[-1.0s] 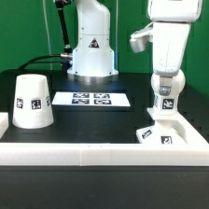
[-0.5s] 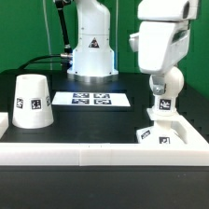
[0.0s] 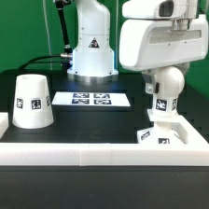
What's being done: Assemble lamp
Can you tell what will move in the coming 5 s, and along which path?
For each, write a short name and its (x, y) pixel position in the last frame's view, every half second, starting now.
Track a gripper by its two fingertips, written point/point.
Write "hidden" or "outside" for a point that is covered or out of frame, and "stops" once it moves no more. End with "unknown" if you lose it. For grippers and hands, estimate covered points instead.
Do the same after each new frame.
white lamp bulb: (167, 90) (167, 90) (168, 90) (166, 90) (162, 91) stops
white lamp base: (162, 134) (162, 134) (164, 134) (161, 134) (157, 134) stops
gripper: (154, 92)/(175, 87) (152, 91)/(179, 88) (151, 89)/(184, 89) (152, 87)/(184, 91) (151, 87)/(179, 92) (153, 84)/(189, 89) (124, 75)/(159, 75) (98, 79)/(132, 80) (73, 80)/(107, 81) (33, 72)/(67, 73) (30, 76)/(62, 79)

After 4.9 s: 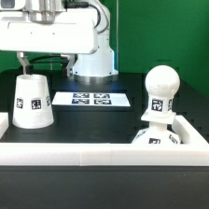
white lamp shade: (33, 102) (33, 102) (36, 103) (37, 100) (71, 78) (88, 64) (105, 55) (134, 56) (163, 58) (167, 72) (162, 86)
gripper: (30, 75)/(62, 76) (31, 83)/(63, 86) (41, 86)/(54, 87) (50, 87)/(52, 87) (82, 66)/(85, 66) (113, 37)/(115, 37) (117, 28)/(120, 28) (150, 8)/(153, 8) (185, 28)/(188, 27) (185, 52)/(188, 52) (183, 67)/(186, 66)

